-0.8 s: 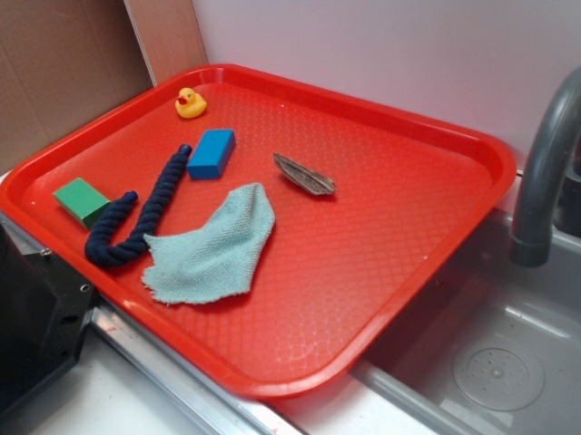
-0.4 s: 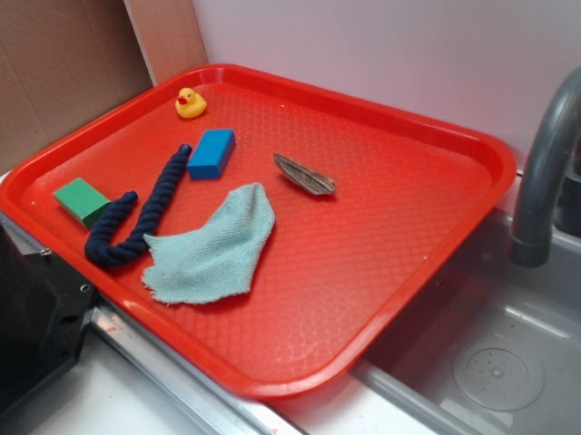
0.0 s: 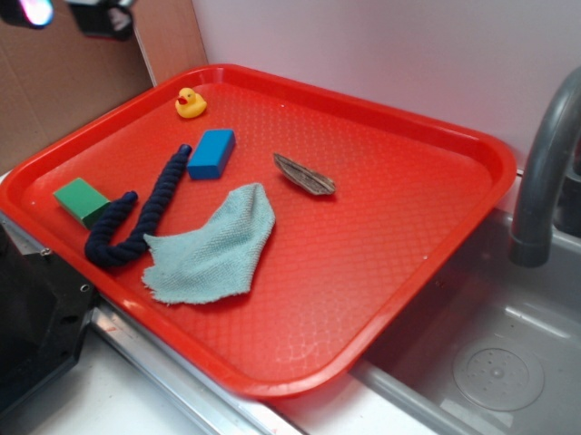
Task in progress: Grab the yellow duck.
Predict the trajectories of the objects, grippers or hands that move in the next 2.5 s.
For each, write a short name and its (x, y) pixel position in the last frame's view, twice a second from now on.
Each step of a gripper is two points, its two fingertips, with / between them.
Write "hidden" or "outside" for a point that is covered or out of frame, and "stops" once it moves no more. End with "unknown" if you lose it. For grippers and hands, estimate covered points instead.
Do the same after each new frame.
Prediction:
yellow rubber duck: (191, 103) (191, 103) (184, 102) (168, 100) (151, 97) (138, 95)
robot's right gripper: (50, 29)/(114, 39) (129, 49)/(191, 46) (147, 88)/(204, 82) (162, 111)/(213, 108) (167, 110)/(203, 108) (115, 86)/(155, 89)

